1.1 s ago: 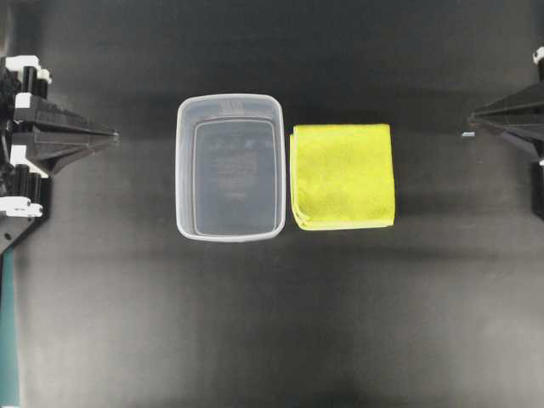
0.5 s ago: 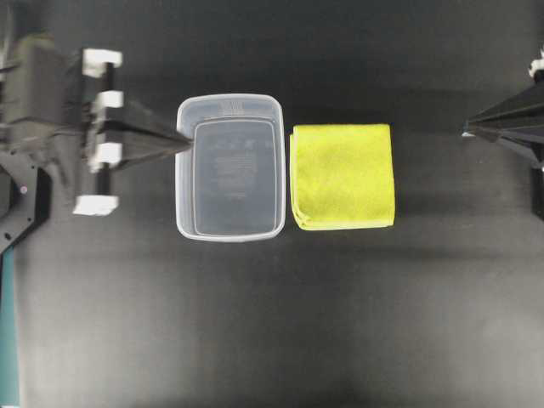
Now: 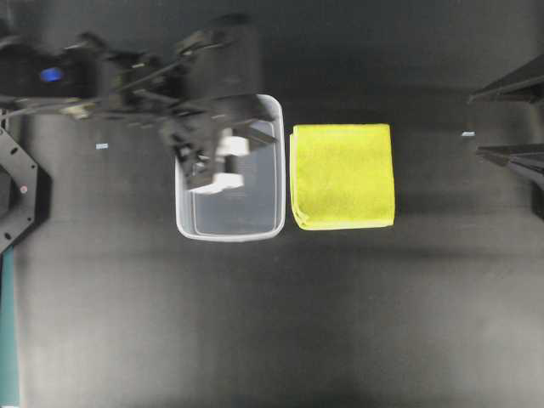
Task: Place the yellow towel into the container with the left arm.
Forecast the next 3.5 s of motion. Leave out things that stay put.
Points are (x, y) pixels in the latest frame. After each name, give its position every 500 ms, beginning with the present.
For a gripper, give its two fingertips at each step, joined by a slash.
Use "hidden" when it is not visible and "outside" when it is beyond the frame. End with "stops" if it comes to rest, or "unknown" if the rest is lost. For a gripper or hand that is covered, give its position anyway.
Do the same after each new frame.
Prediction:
yellow towel: (343, 177) (343, 177) (343, 177) (350, 169) (289, 165) (248, 168) (243, 172) (238, 176)
robot's left gripper: (278, 109)/(280, 140) (343, 115)/(340, 174) (346, 144)/(344, 194) (358, 173)/(357, 181) (292, 136)/(291, 146) (230, 146)/(230, 156) (234, 157)/(233, 166) (231, 129)/(233, 186)
robot's right gripper: (488, 152)/(481, 86) (523, 143)/(515, 73) (537, 133)/(531, 62) (540, 118)/(538, 47) (540, 119)/(537, 48) (536, 121)/(534, 50) stops

